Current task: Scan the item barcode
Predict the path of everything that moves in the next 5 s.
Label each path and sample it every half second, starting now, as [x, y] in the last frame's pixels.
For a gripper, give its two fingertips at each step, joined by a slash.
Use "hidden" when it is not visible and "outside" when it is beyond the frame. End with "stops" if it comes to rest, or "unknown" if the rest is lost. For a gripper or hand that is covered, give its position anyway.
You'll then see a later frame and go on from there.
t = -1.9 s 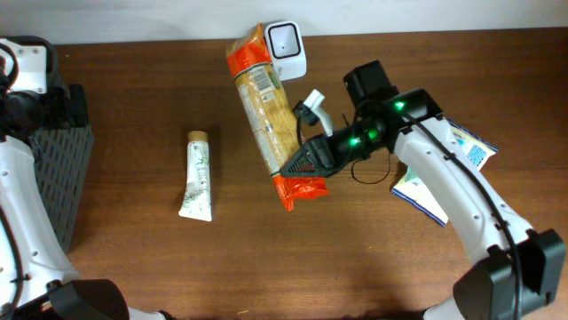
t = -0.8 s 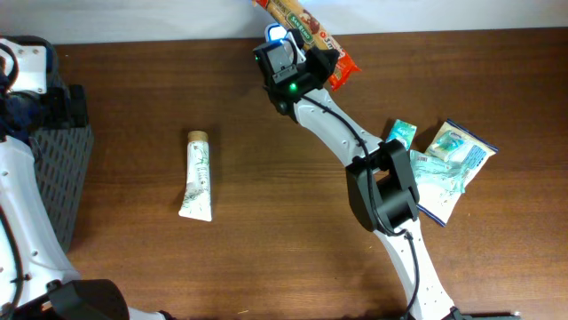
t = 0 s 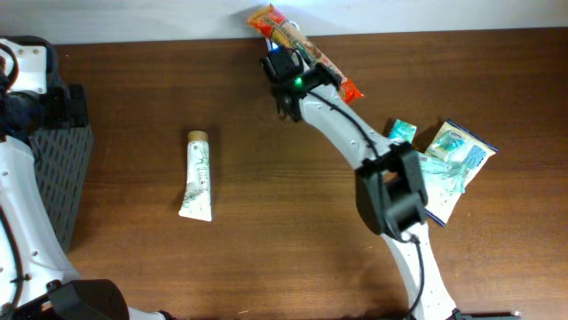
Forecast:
orange spaghetti packet: [304, 53] [444, 102] [425, 120] [406, 137] [402, 140] stops
white tube with gold cap: [197, 176] [197, 176] [197, 176] [197, 176] [192, 177] [232, 191] [252, 189] [262, 182] [263, 182] [263, 181] [260, 178]
right gripper: [318, 80]/[330, 71] [426, 139]/[445, 140] [330, 149]/[339, 138] [233, 159]/[232, 136] [190, 183]/[204, 178] [231, 197]/[245, 191] [250, 200]/[266, 185] [257, 200]/[277, 177] [265, 199]/[283, 170] [275, 200]/[291, 163] [274, 198]/[288, 167]

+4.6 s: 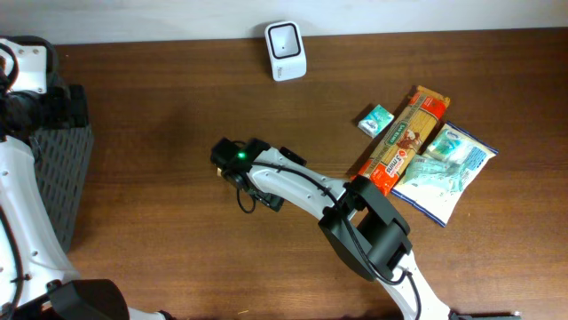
white tube with gold cap: [264, 181] [260, 177] [255, 173] [252, 178] [264, 182] stops
right gripper: [277, 200]/[293, 162] [273, 198]/[286, 168] [270, 195]/[280, 174] [266, 203]/[275, 186] [277, 197]/[281, 180] [274, 190]/[277, 171] [263, 203]/[277, 184] [262, 207]/[276, 188] [266, 206]/[273, 186] [267, 203]/[273, 185] [266, 200]/[273, 185]

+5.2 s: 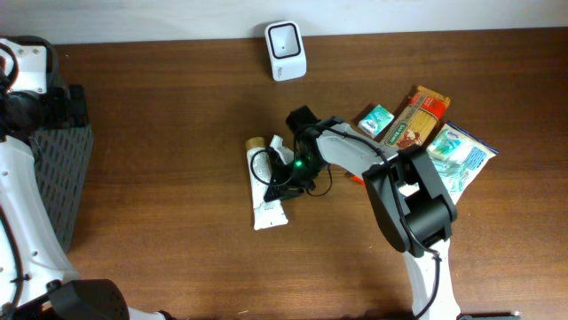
white tube with gold cap: [265, 184] [284, 144] [302, 105] hidden [302, 45] [330, 75] [388, 129] [416, 159] stops
right gripper: [265, 199]/[273, 185] [287, 170]/[289, 154] [309, 142]/[305, 122] [312, 69]/[316, 53] [308, 64]/[317, 54] [331, 95]/[346, 87] [382, 141]/[403, 141] [396, 155]/[408, 139] [371, 178]/[370, 138] [370, 179]/[394, 166] [368, 189]/[415, 180]

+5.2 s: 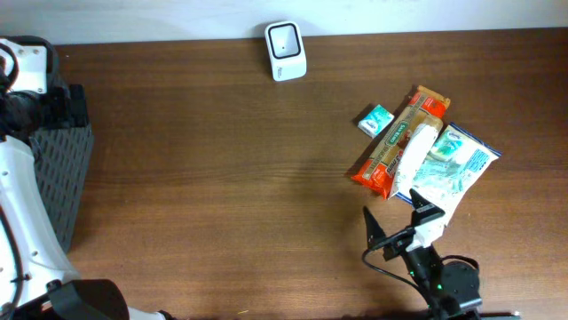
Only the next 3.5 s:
left gripper: [18, 111]/[78, 108] [16, 112]/[76, 109] [60, 137]/[121, 139] [105, 163]/[165, 169] [143, 190]/[199, 200] [145, 196]/[199, 204] stops

